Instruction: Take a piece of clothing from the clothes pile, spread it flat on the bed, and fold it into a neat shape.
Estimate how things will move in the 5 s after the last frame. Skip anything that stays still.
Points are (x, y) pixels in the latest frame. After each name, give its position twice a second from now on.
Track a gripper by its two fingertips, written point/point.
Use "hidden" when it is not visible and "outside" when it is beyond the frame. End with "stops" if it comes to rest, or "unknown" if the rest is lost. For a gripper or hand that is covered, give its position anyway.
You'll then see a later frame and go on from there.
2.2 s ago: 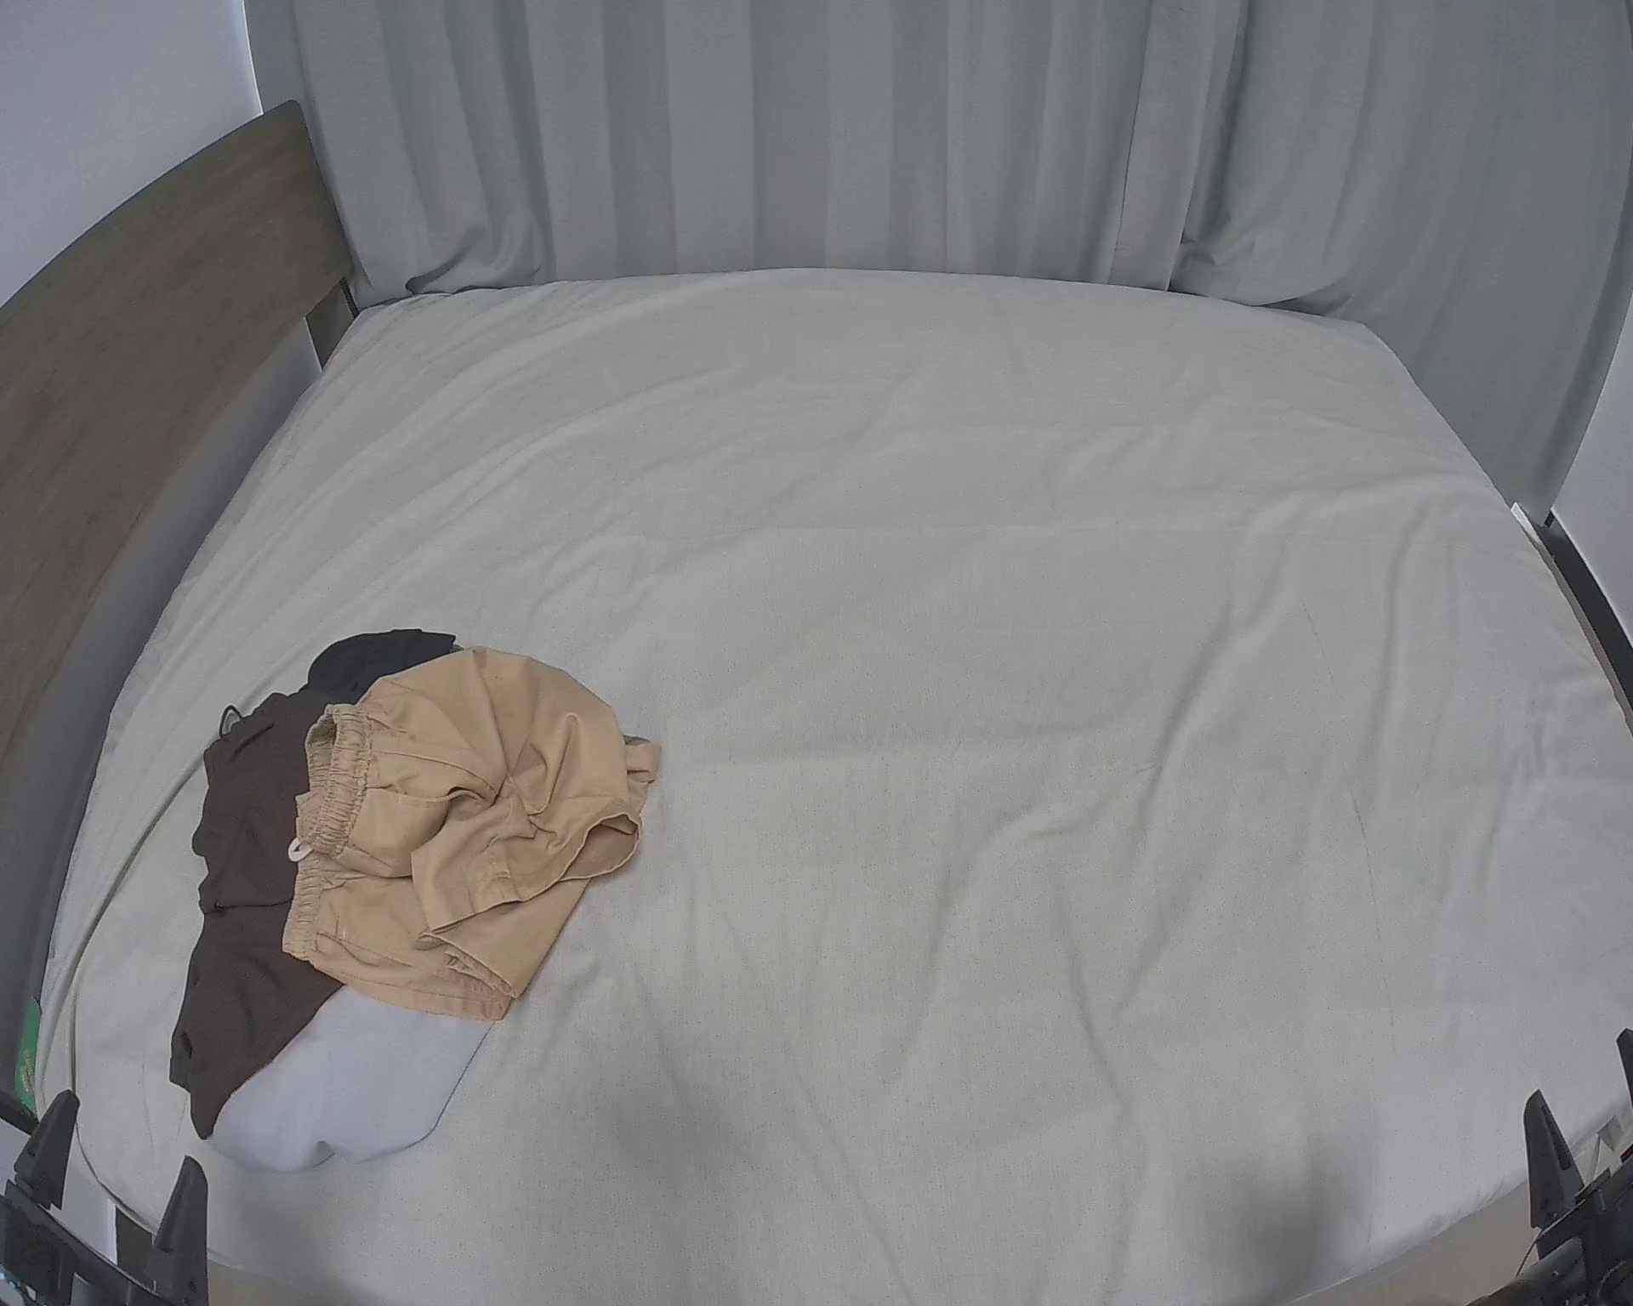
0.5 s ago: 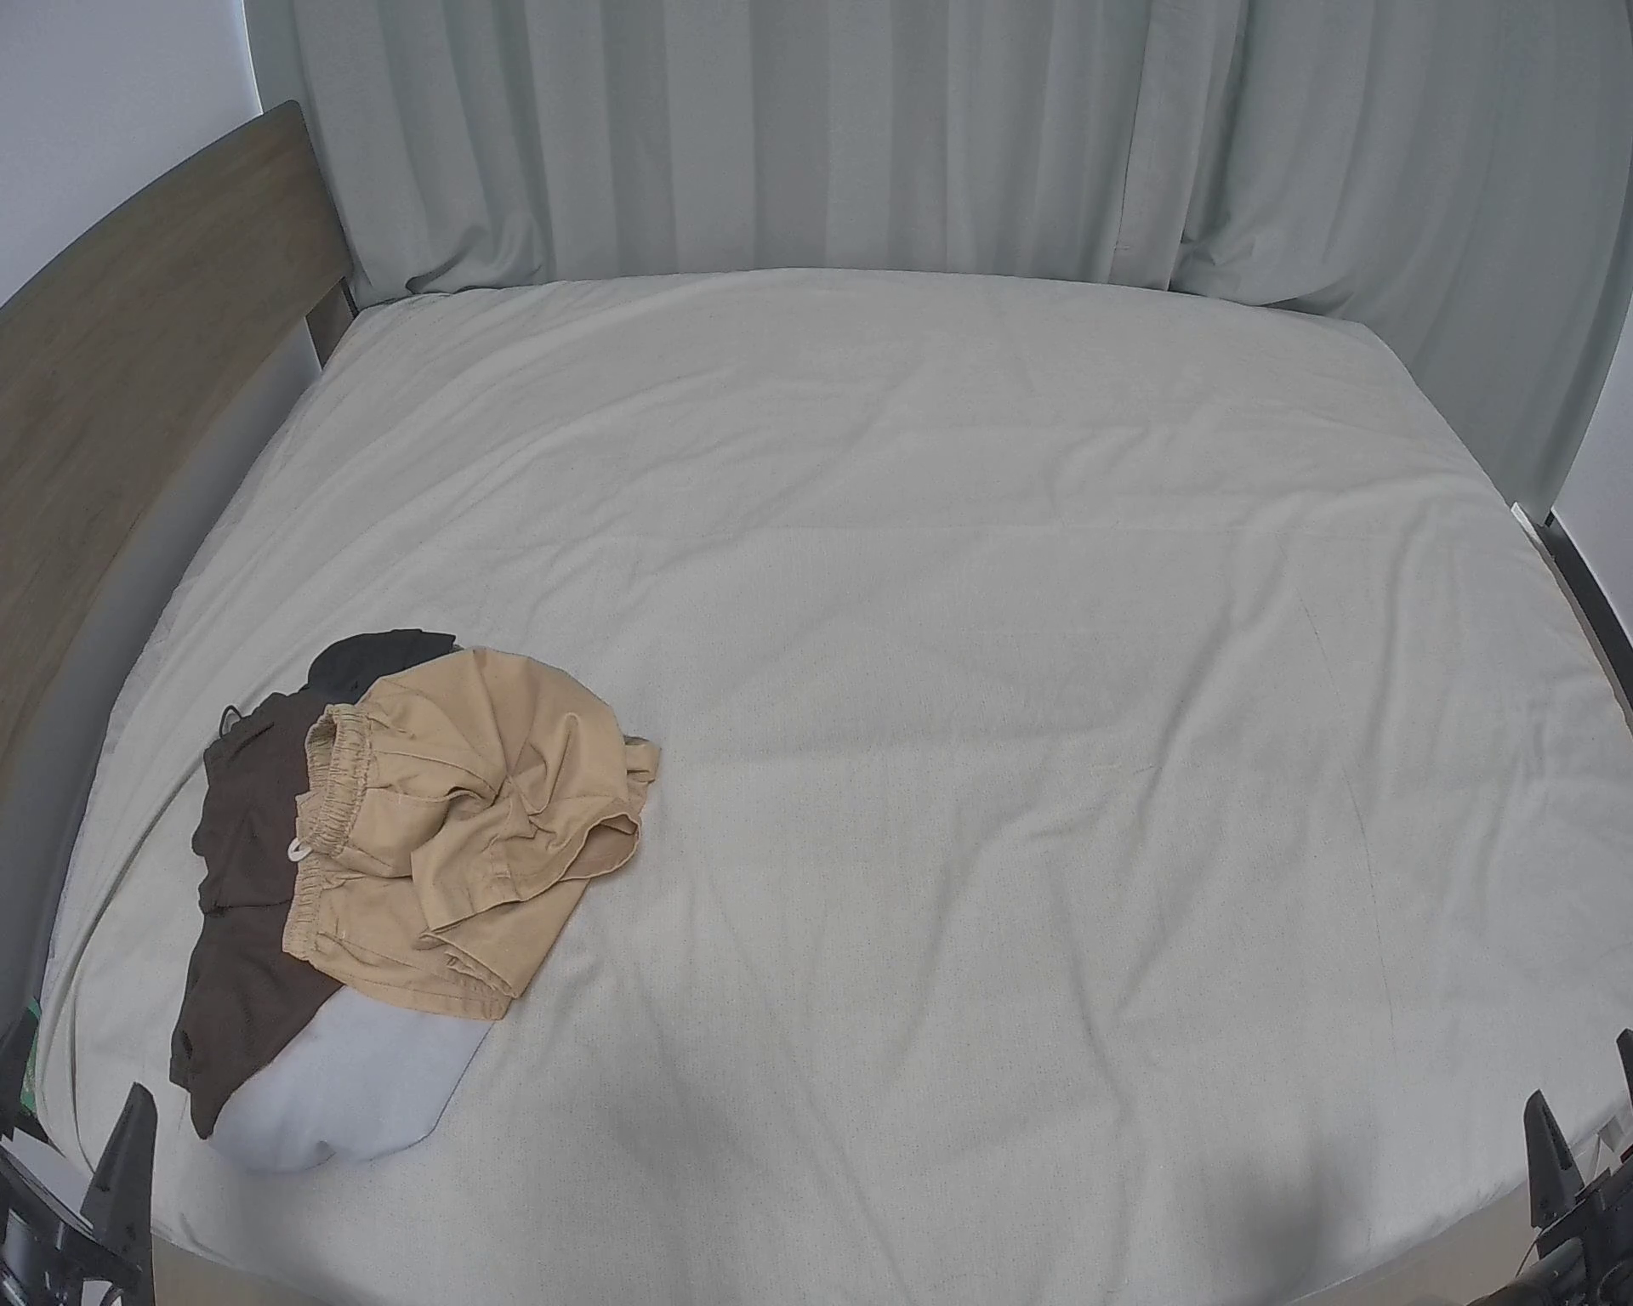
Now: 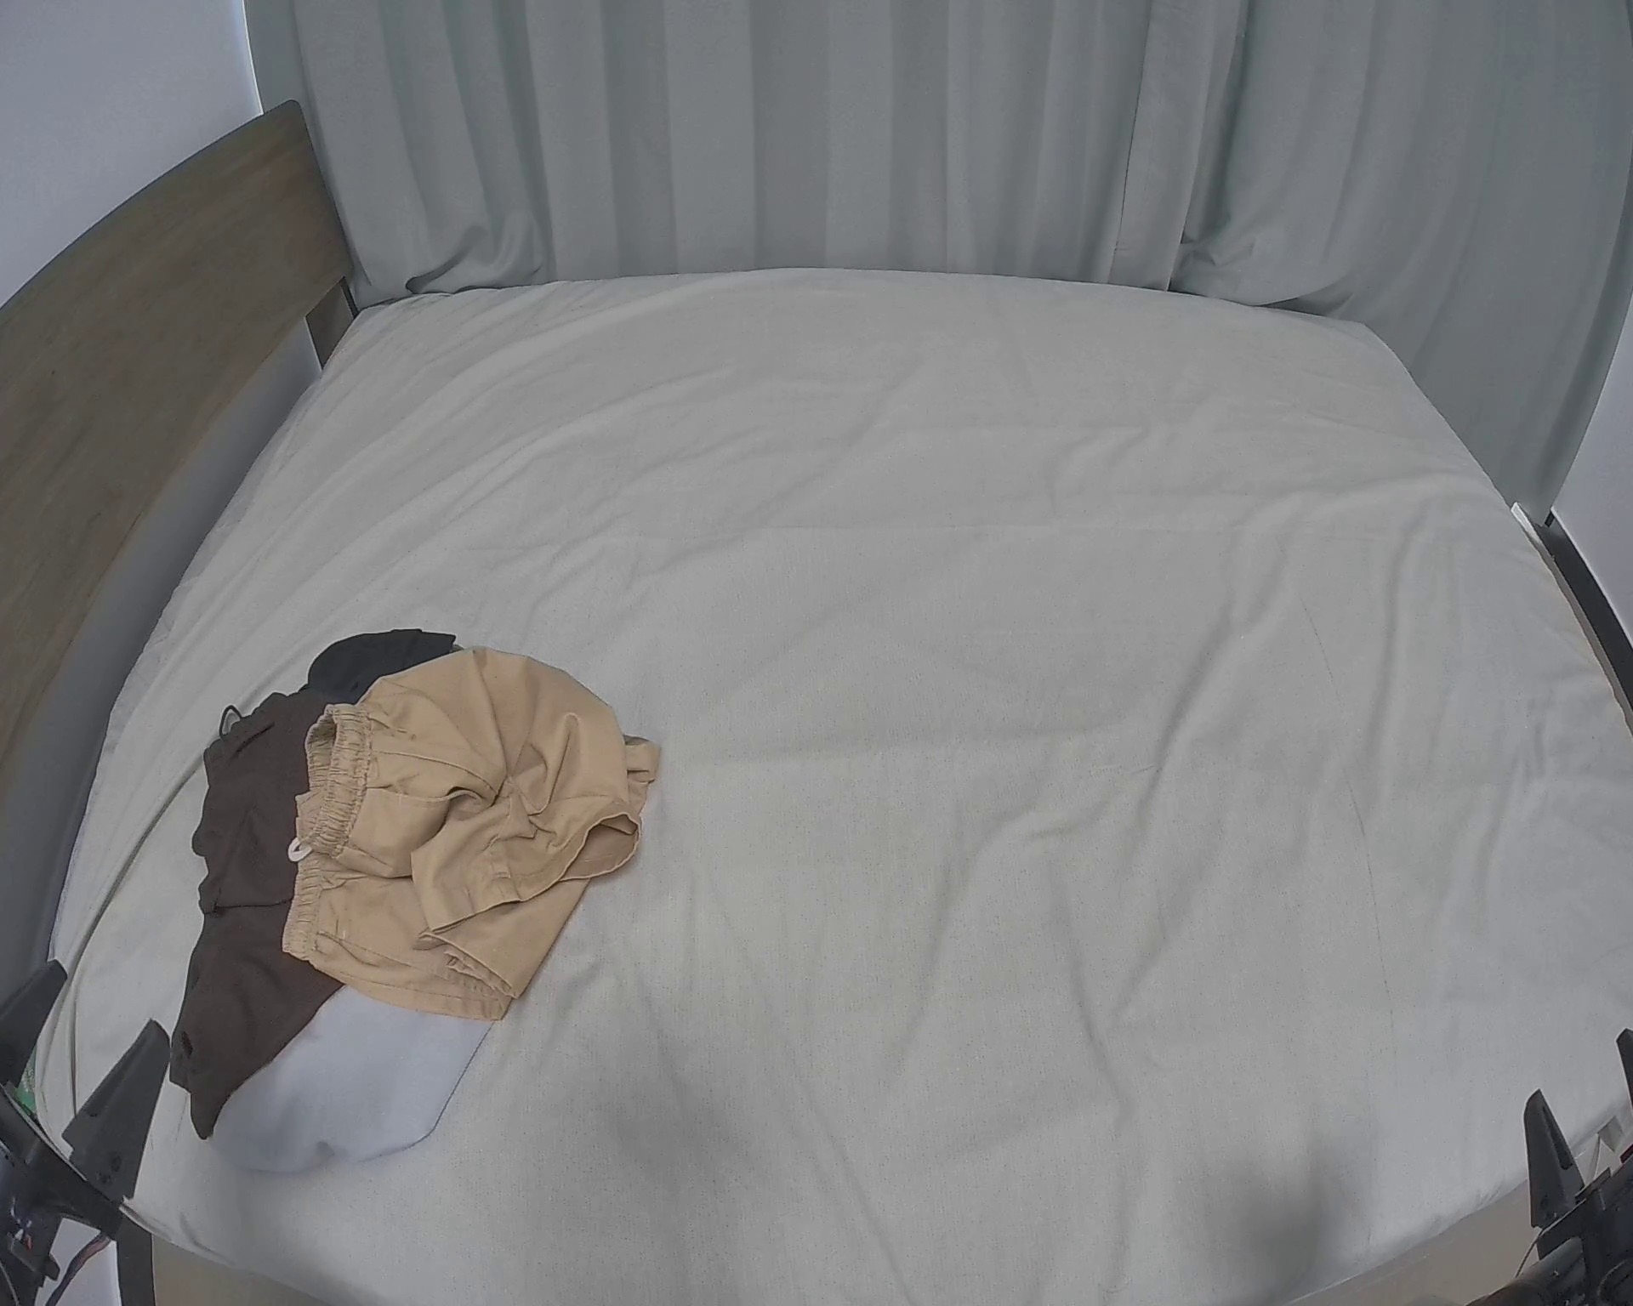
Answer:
robot's left gripper: (64, 970)/(159, 1032) (100, 921)/(182, 947) (148, 904)/(227, 923) (173, 840)/(243, 839) (198, 802)/(268, 797) (222, 779)/(284, 770) (255, 765)/(319, 758) (287, 757)/(351, 754) (322, 757)/(386, 756) (356, 771)/(421, 774) (369, 787)/(434, 791)

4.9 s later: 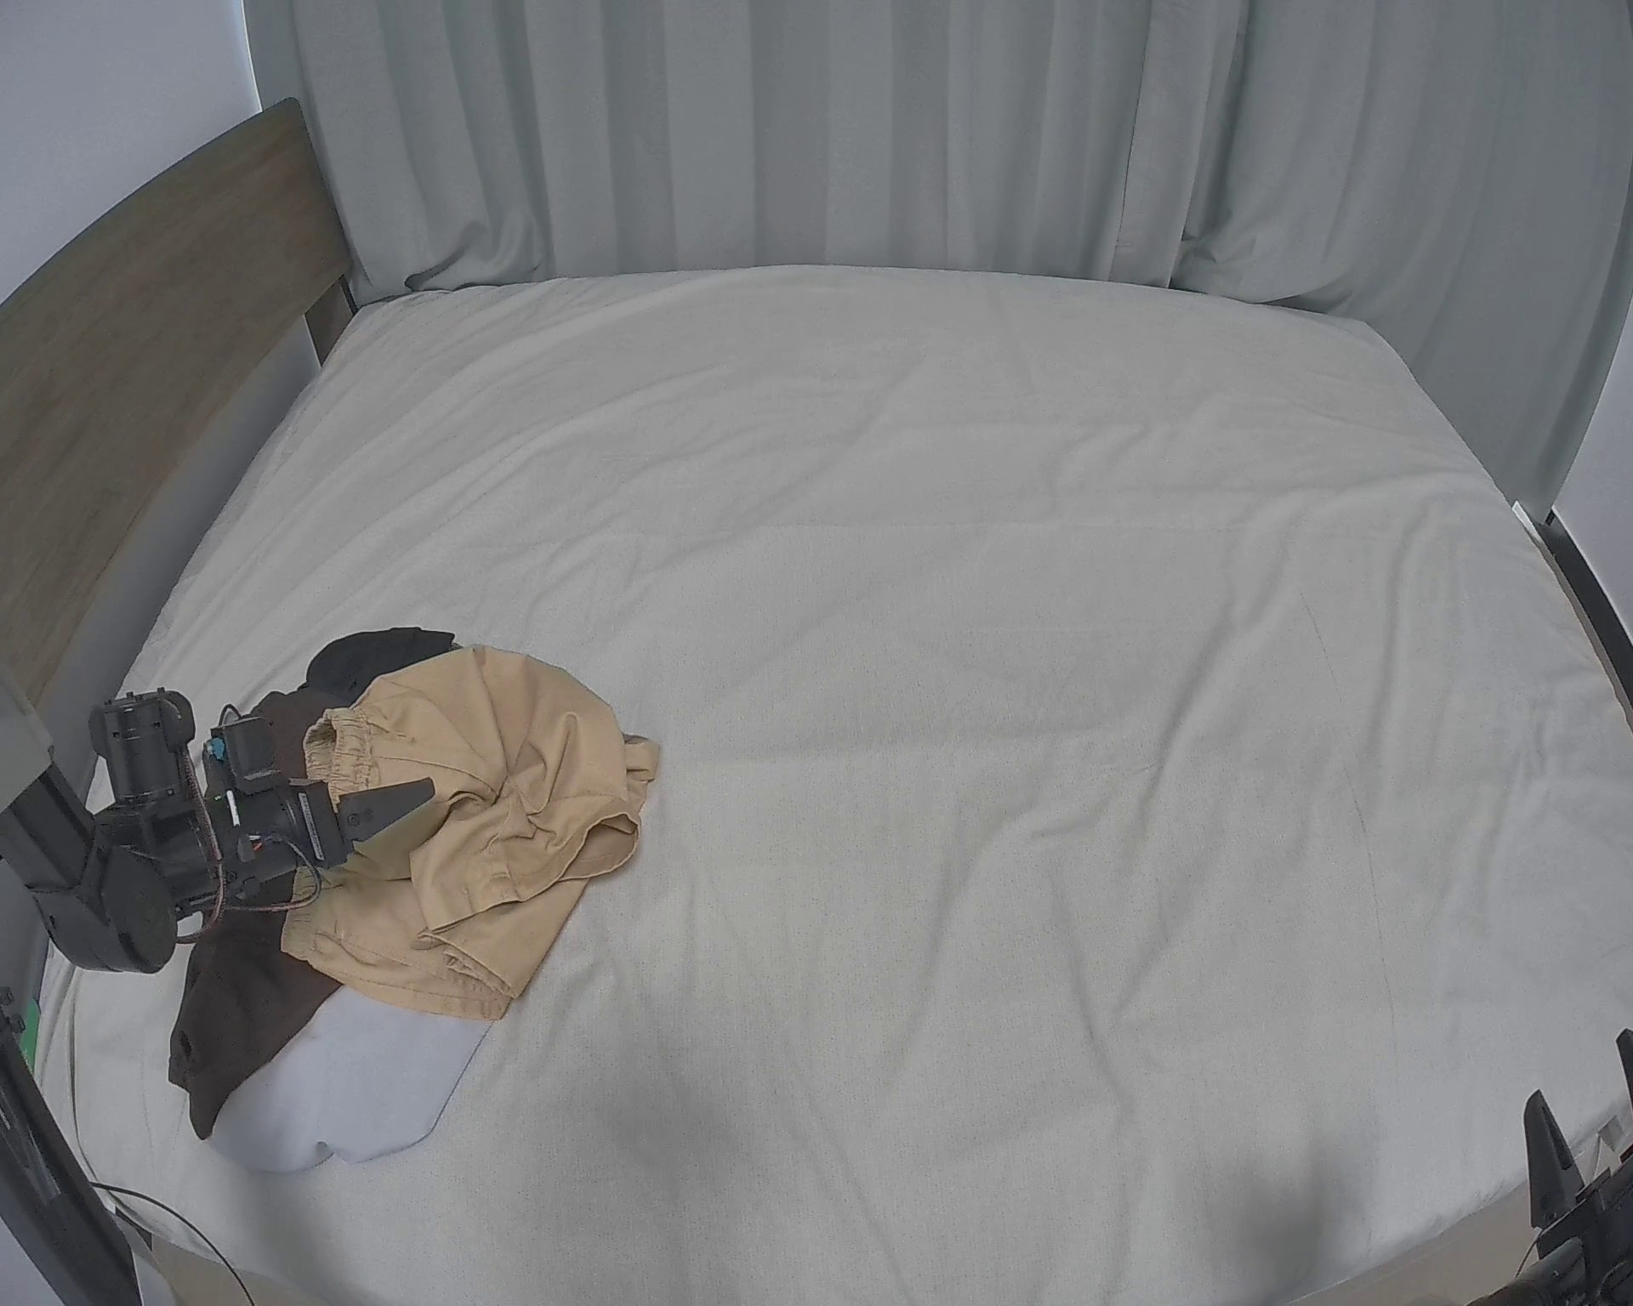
tan drawstring shorts: (462, 826) (465, 824) (468, 827) (476, 829) (481, 829) (487, 826) (510, 814) (554, 801) (553, 782) (594, 821) (740, 837)
robot's left gripper: (367, 788)/(432, 791) (400, 792)/(407, 793) (400, 784)/(403, 784) (415, 758)/(419, 758) (428, 740)/(431, 740) (437, 667)/(441, 664) (448, 601)/(450, 595) (422, 498)/(423, 490) (367, 424)/(366, 413) (485, 546)/(486, 537) (889, 624)/(895, 617)

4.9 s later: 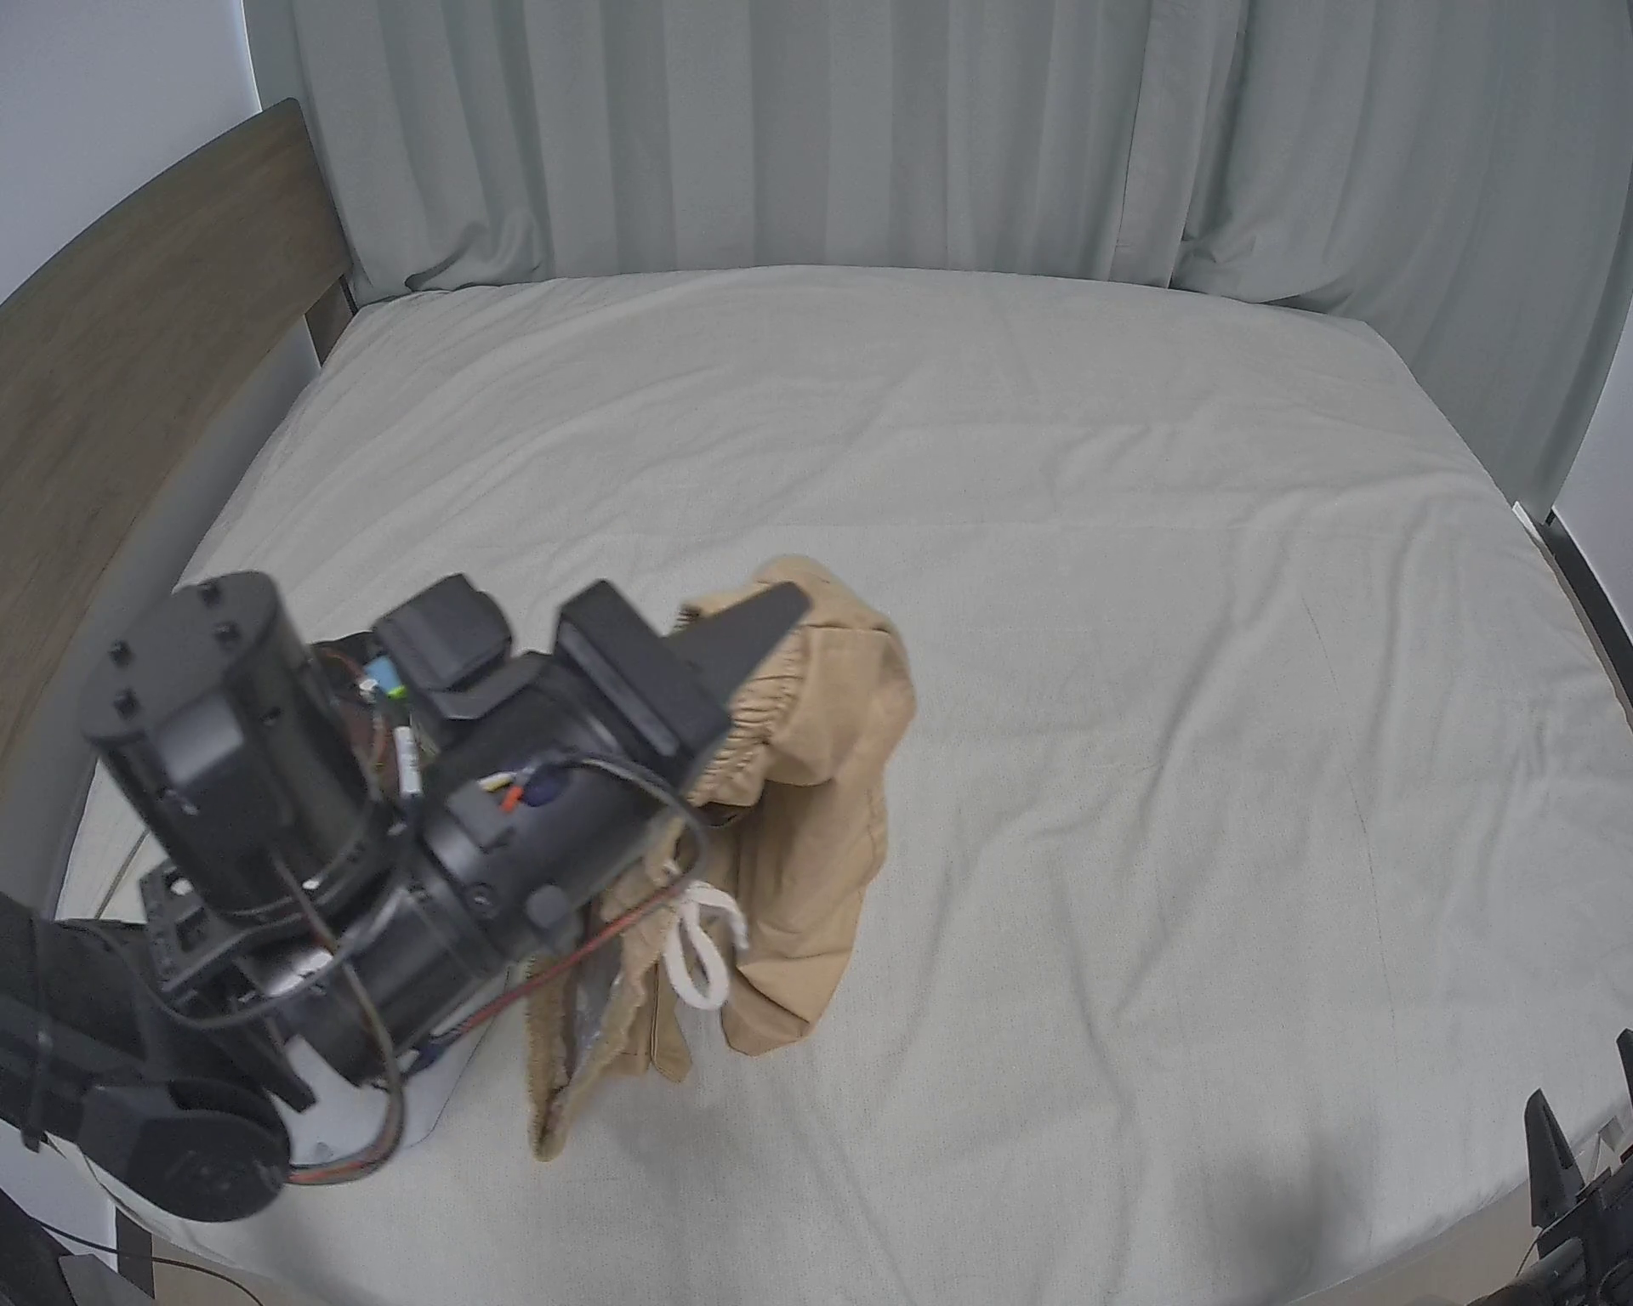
tan drawstring shorts: (725, 832) (803, 860) (881, 888) (939, 913) (916, 922) (892, 932) stops
robot's left gripper: (792, 611)/(797, 603) (1295, 529)/(1302, 519) (1097, 448)/(1102, 436) (808, 680)/(813, 676) (640, 758)/(645, 755) (589, 754)/(595, 754) (563, 807)/(568, 807) stops
robot's right gripper: (1538, 1092)/(1623, 1033) (1538, 1092)/(1623, 1034) (1538, 1092)/(1623, 1034) (1538, 1092)/(1623, 1034) (1538, 1092)/(1623, 1034) (1537, 1093)/(1623, 1033) (1535, 1095)/(1622, 1033) (1531, 1100)/(1620, 1033) outside (1539, 1027)/(1614, 930) (1435, 1106)/(1514, 982)

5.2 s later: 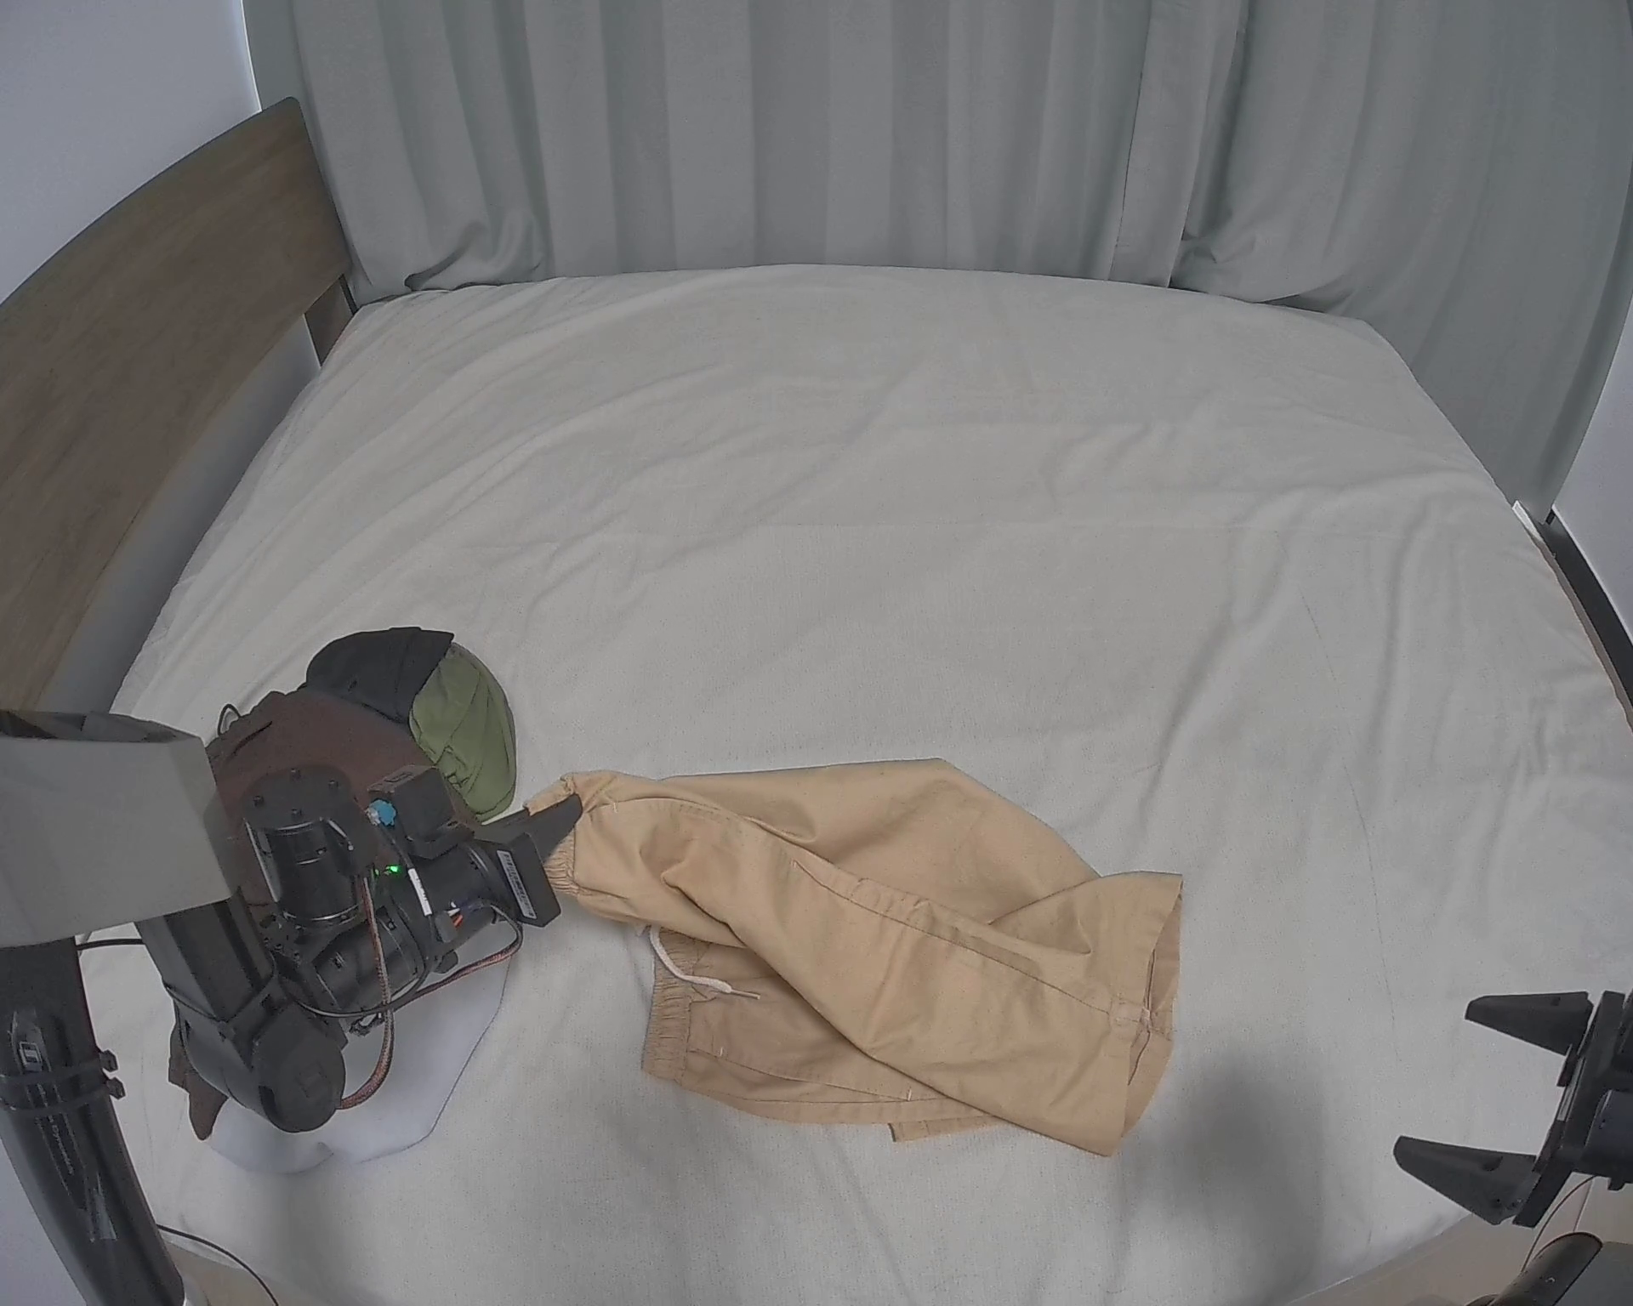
robot's right gripper: (1400, 1138)/(1471, 1006) (1355, 1111)/(1411, 988) (1307, 1059)/(1354, 980) (1238, 1033)/(1291, 990) (1176, 1017)/(1236, 991) (1137, 1011)/(1201, 1001) (1112, 1009)/(1178, 1008) (1088, 1018)/(1154, 1027) (1061, 1007)/(1125, 1026) (1090, 990)/(1105, 994) (1117, 975)/(1120, 976)

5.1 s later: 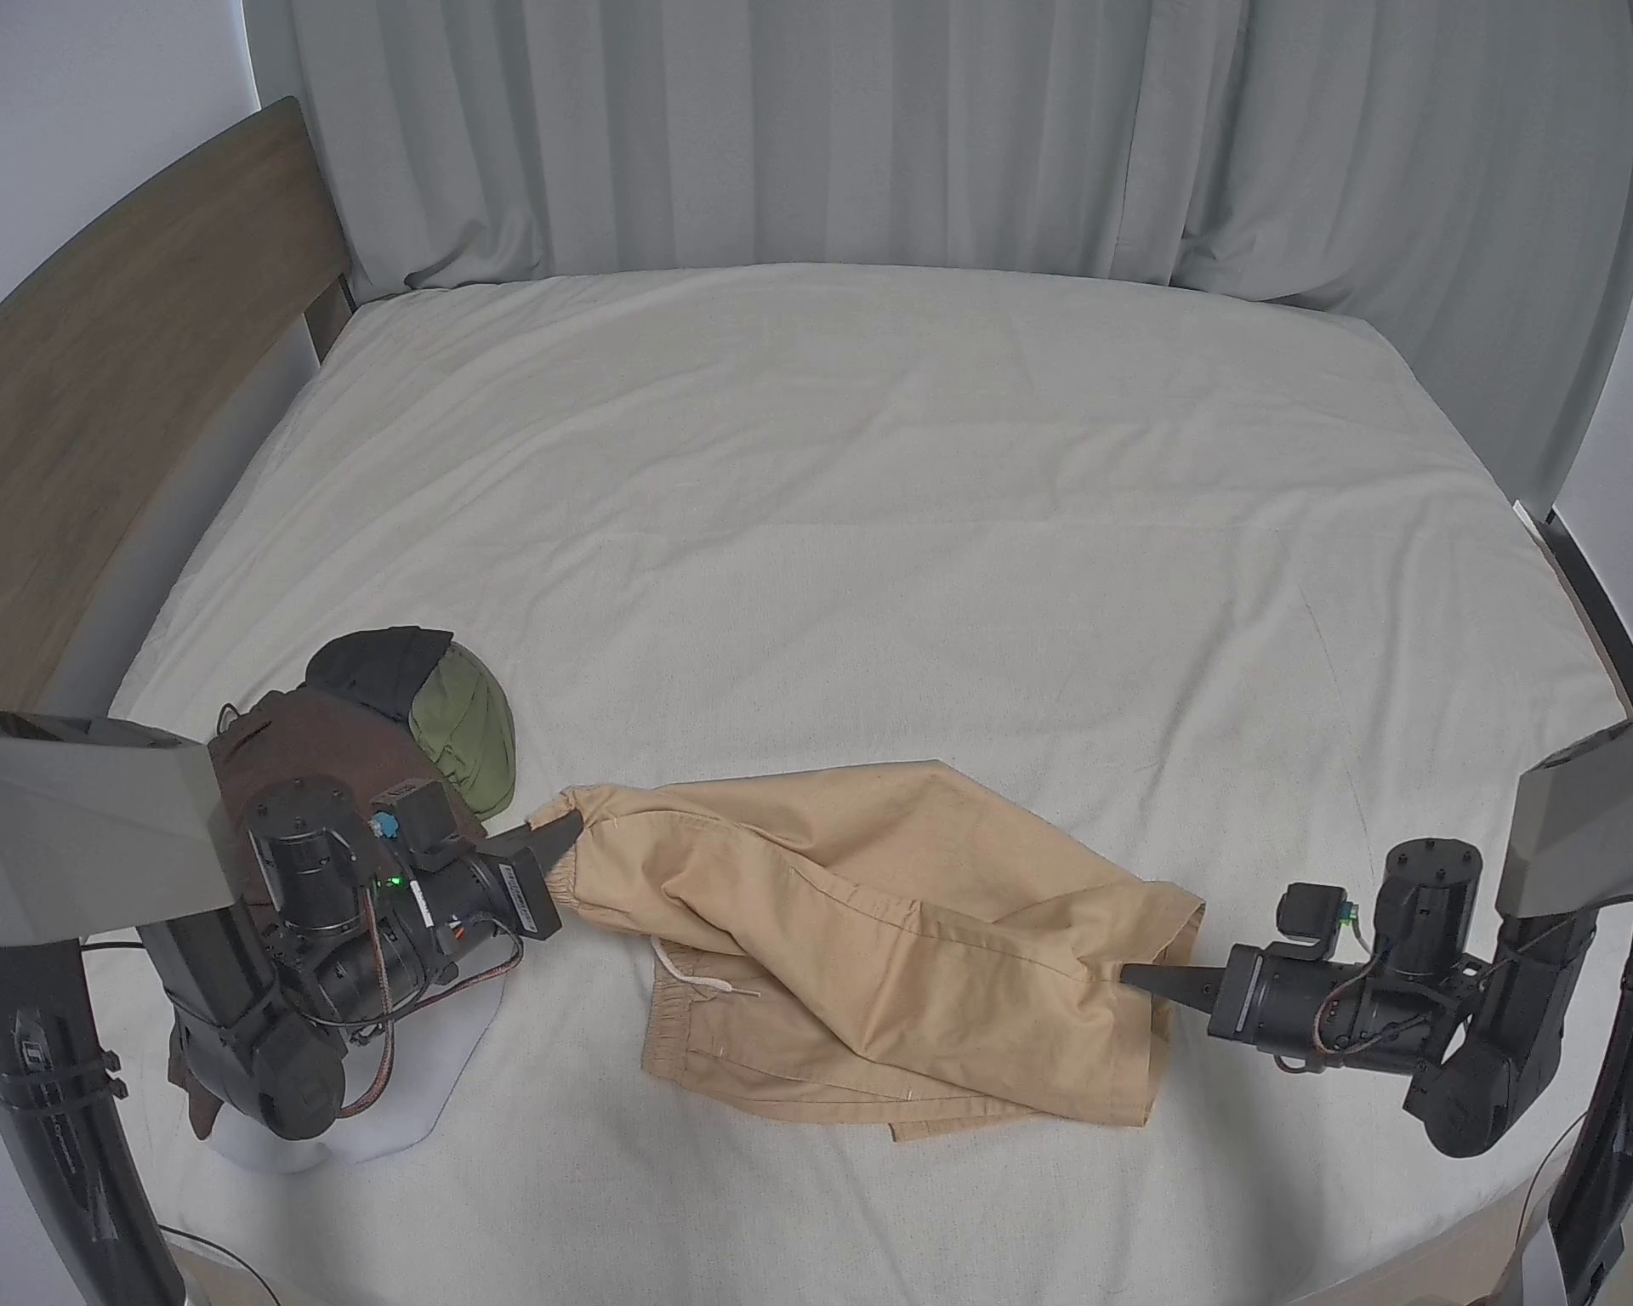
tan drawstring shorts: (885, 941) (886, 940) (885, 943) (885, 944) (885, 943) (884, 936) (877, 923) (864, 915) (849, 907) (835, 899) (837, 890)
robot's left gripper: (574, 822)/(580, 822) (574, 822)/(580, 822) (574, 820)/(580, 821) (574, 819)/(580, 820) (574, 819)/(580, 820) (577, 793)/(583, 793) (582, 769)/(588, 770) (556, 755)/(561, 756) (513, 721)/(517, 722) (517, 718)/(521, 719) (520, 707)/(525, 708)
robot's right gripper: (1125, 969)/(1128, 970) (1138, 955)/(1141, 956) (1080, 962)/(1130, 973) (1033, 979)/(1093, 987) (1050, 988)/(1066, 990) (1056, 964)/(1059, 964) (1065, 916)/(1068, 916) (1073, 890)/(1076, 890) (1055, 885)/(1057, 885) (1069, 817)/(1071, 817) (1081, 789)/(1084, 789)

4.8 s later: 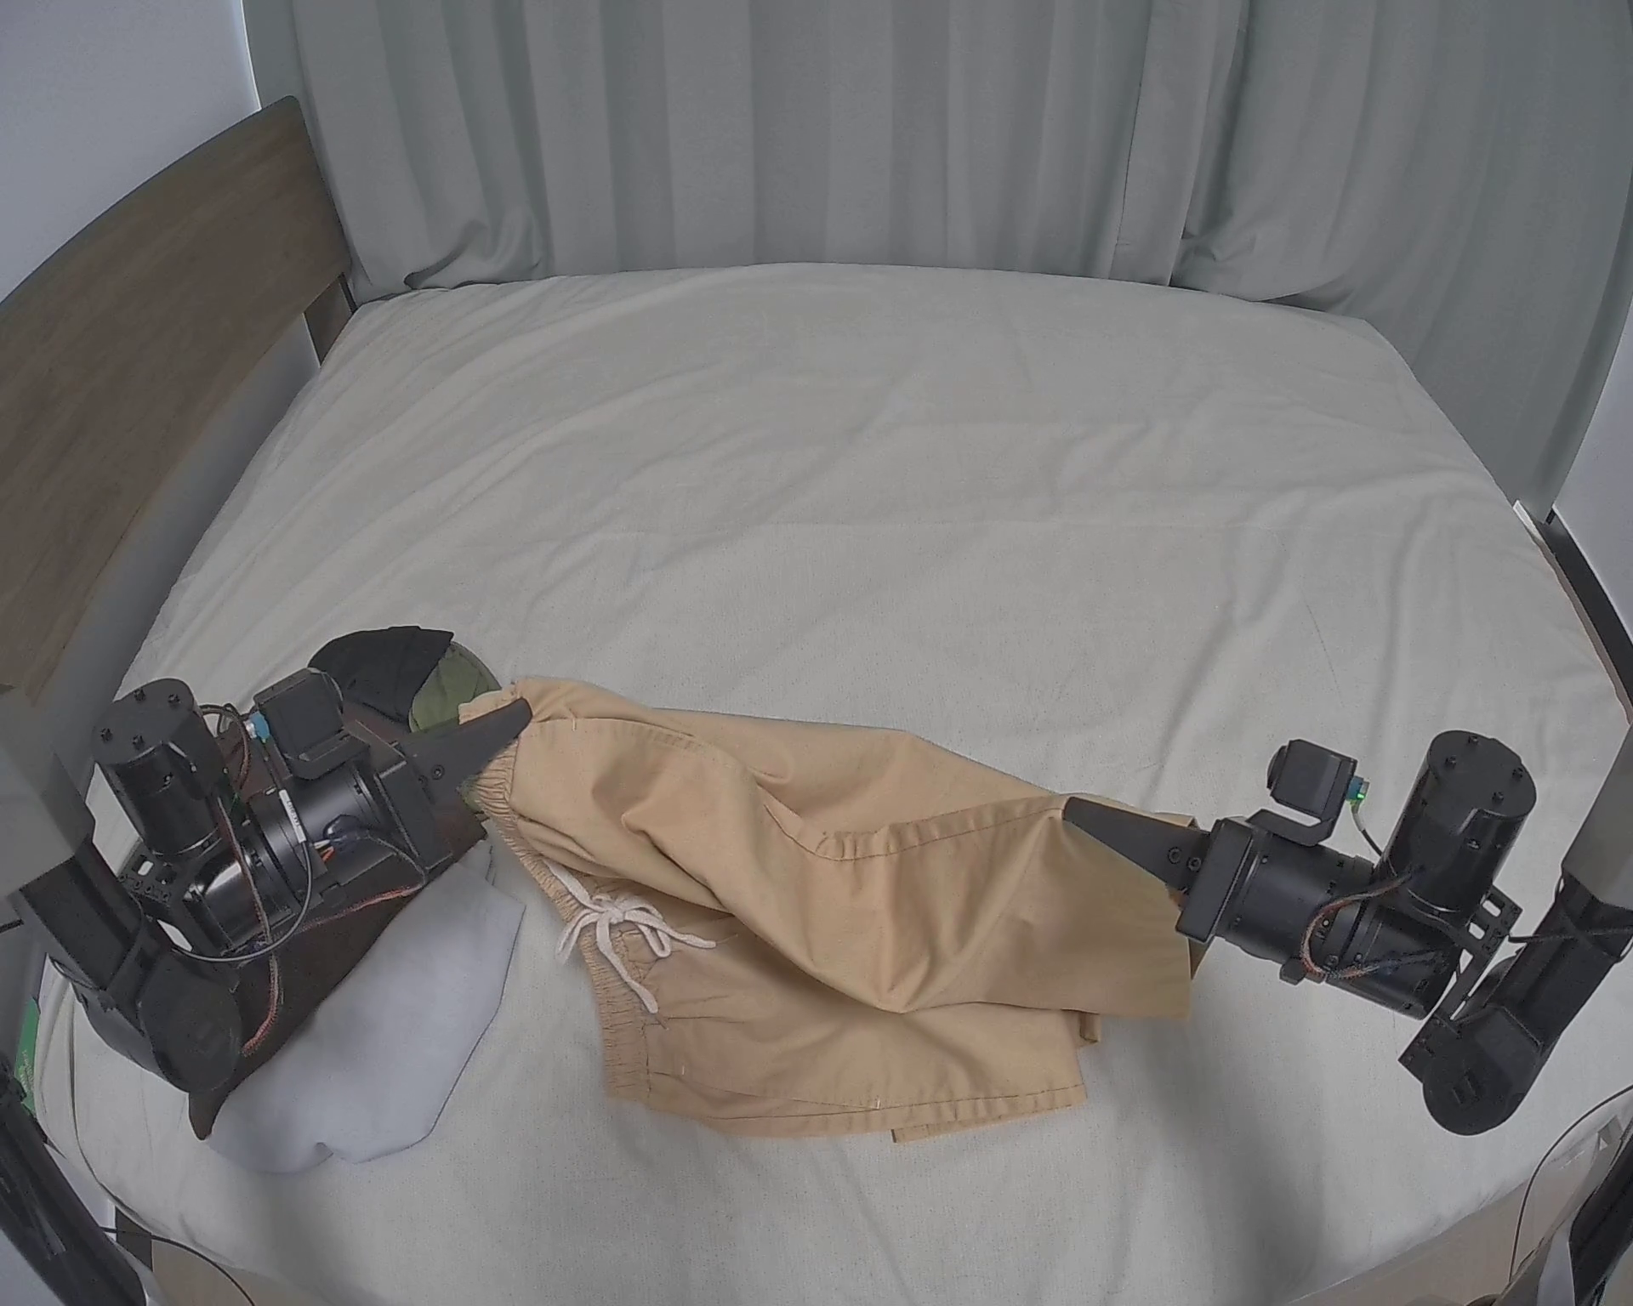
tan drawstring shorts: (832, 895) (845, 883) (852, 872) (856, 858) (855, 841) (852, 828) (851, 822) (848, 823) (843, 822) (839, 814) (837, 801)
robot's left gripper: (521, 712)/(525, 713) (521, 708)/(525, 709) (524, 701)/(528, 703) (516, 675)/(520, 676) (498, 655)/(502, 657) (482, 644)/(486, 645) (467, 632)/(472, 632) (467, 634)/(471, 635) (481, 647)/(485, 648) (501, 640)/(506, 640) (525, 619)/(530, 618)
robot's right gripper: (1072, 803)/(1074, 803) (1120, 739)/(1122, 739) (1148, 696)/(1150, 697) (1180, 665)/(1182, 666) (1202, 648)/(1204, 649) (1218, 637)/(1220, 638) (1229, 633)/(1231, 634) (1229, 638)/(1231, 639) (1195, 616)/(1198, 617) (1157, 569)/(1159, 570) (1129, 532)/(1132, 533)

